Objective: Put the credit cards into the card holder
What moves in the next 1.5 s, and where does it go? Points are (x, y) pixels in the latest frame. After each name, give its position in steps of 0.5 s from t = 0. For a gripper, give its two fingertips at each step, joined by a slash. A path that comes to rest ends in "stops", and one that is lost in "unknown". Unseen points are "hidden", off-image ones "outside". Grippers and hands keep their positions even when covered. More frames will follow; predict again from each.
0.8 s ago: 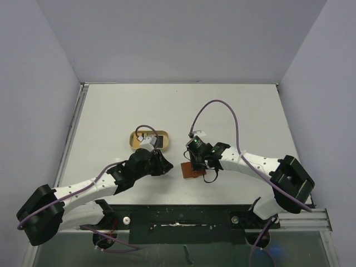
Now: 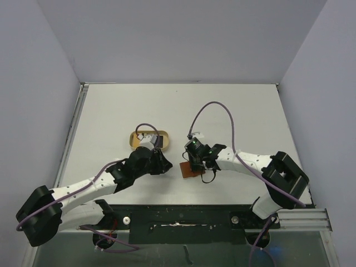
robot's left gripper: (168, 165)/(172, 165) (160, 148)/(170, 148) (154, 145)/(166, 145) (151, 151)/(163, 151)
robot's right gripper: (192, 168)/(194, 167) (191, 148)/(209, 147) (204, 151)/(223, 152) (208, 154)/(226, 156)

